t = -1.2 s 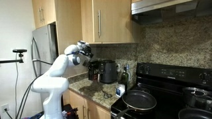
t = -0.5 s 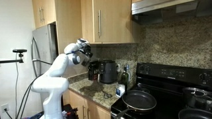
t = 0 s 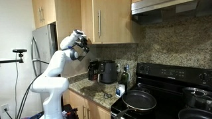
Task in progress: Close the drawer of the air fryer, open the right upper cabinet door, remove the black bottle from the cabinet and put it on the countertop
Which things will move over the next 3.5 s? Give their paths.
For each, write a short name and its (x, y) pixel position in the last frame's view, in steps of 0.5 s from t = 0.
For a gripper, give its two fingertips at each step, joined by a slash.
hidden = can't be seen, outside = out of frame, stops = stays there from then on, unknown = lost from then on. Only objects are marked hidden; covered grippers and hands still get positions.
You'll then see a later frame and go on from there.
gripper: (85, 51)/(88, 53) (85, 50)/(87, 50) (86, 52)/(87, 52) (82, 47)/(83, 48) (73, 40)/(74, 41) (75, 42)/(76, 43) (75, 43)/(76, 44) (82, 52)/(83, 53)

